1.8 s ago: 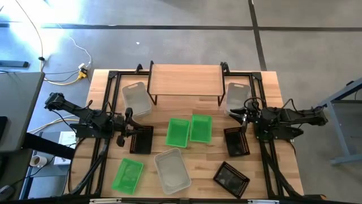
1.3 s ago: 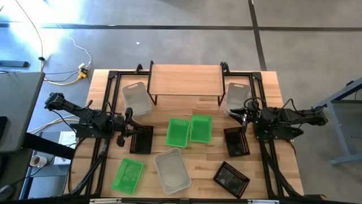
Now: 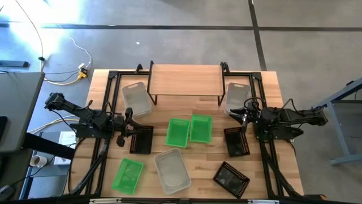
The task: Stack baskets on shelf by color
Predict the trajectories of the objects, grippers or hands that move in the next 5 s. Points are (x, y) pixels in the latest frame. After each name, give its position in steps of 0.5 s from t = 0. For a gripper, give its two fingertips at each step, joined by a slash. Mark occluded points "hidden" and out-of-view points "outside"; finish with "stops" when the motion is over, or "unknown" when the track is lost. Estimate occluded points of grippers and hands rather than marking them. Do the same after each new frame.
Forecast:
robot's right gripper: (229, 114)/(230, 111) (229, 114)/(230, 111) (231, 106)/(231, 104) (236, 95)/(238, 93) (239, 98)/(242, 96) (237, 111)/(240, 108) (235, 116)/(238, 113) (235, 116)/(237, 112) (237, 116)/(239, 111) (237, 117)/(239, 110) (236, 118)/(239, 112)

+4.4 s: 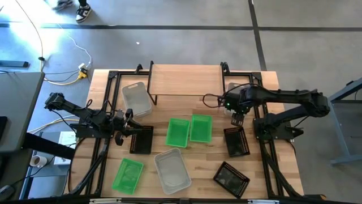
translucent white basket: (238, 100) (238, 100) (240, 100) (246, 99) (250, 89) (253, 72) (246, 67) (231, 70) (217, 73) (212, 76) (211, 75)
robot's right gripper: (236, 117)/(238, 110) (236, 119)/(238, 112) (235, 120)/(238, 114) (238, 117)/(238, 117) (240, 110)/(240, 110) (243, 94)/(243, 94) (236, 77)/(236, 77) (224, 83)/(224, 83) (216, 92)/(216, 92) (215, 94)/(215, 94) (212, 94)/(212, 94)

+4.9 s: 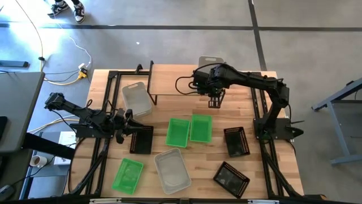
black mesh basket: (142, 139) (142, 139) (142, 139) (142, 139) (142, 139) (142, 139) (142, 139) (142, 139) (142, 139) (143, 139) (145, 130)
robot's left gripper: (143, 126)/(142, 130) (143, 126)/(142, 130) (143, 126)/(142, 130) (143, 126)/(142, 128) (141, 122)/(140, 125) (139, 123)/(139, 128) (139, 142)/(137, 147) (138, 151)/(137, 156) (139, 152)/(138, 157) (141, 153)/(141, 155) (146, 153)/(146, 153)
robot's right gripper: (213, 93)/(213, 93) (212, 92)/(212, 92) (212, 93)/(212, 90) (212, 87)/(213, 84) (211, 92)/(213, 89) (210, 94)/(212, 91) (212, 89)/(213, 86) stops

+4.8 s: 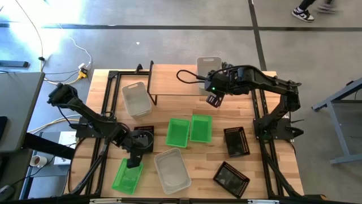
black mesh basket: (143, 139) (149, 117) (154, 94) (159, 71) (162, 73) (163, 77) stops
robot's left gripper: (142, 154)/(142, 155) (150, 146)/(150, 146) (159, 122)/(159, 122) (159, 87)/(159, 87) (162, 87)/(162, 87) (162, 92)/(162, 92) (161, 91)/(161, 92) (161, 89)/(162, 92) (162, 86)/(162, 91) (157, 89)/(157, 94) (150, 101)/(151, 107)
robot's right gripper: (214, 87)/(216, 84) (213, 88)/(215, 85) (213, 88)/(215, 85) (213, 88)/(215, 85) (213, 87)/(215, 84) (213, 87)/(215, 84) (212, 89)/(215, 87) (213, 89)/(215, 87) (212, 93)/(214, 90) (209, 112)/(211, 110) (203, 135)/(204, 132)

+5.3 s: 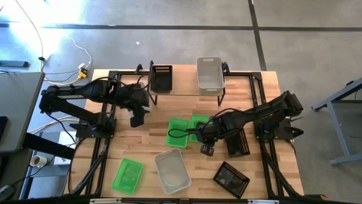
green mesh basket: (201, 128) (201, 128) (201, 128) (201, 128) (200, 128) (200, 129) (197, 124) (187, 93) (183, 73) (184, 79) (185, 79)
robot's right gripper: (203, 141)/(204, 138) (202, 143)/(202, 140) (201, 143)/(201, 140) (203, 144)/(203, 141) (202, 143)/(202, 143) (205, 141)/(205, 141) (201, 135)/(201, 135) (193, 107)/(193, 107) (188, 90)/(188, 90) stops

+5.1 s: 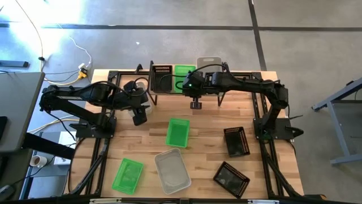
translucent white basket: (137, 100) (137, 100) (137, 100) (137, 100) (137, 100) (137, 100) (137, 100) (137, 99) (132, 97) (119, 98) (120, 101)
robot's left gripper: (147, 101)/(149, 106) (147, 103)/(149, 108) (140, 97)/(143, 101) (126, 93)/(131, 95) (122, 95)/(127, 95) (122, 98)/(127, 97) (121, 100)/(125, 99) (125, 98)/(125, 98) (121, 90)/(121, 90) (108, 90)/(108, 90) (113, 94)/(113, 94)
robot's right gripper: (189, 92)/(189, 92) (189, 91)/(190, 90) (188, 91)/(188, 88) (184, 87)/(184, 84) (184, 87)/(184, 83) (185, 85)/(185, 82) (186, 84)/(186, 81) (186, 85)/(186, 81) (184, 94)/(184, 90) (181, 108)/(181, 104) (180, 120)/(180, 117)

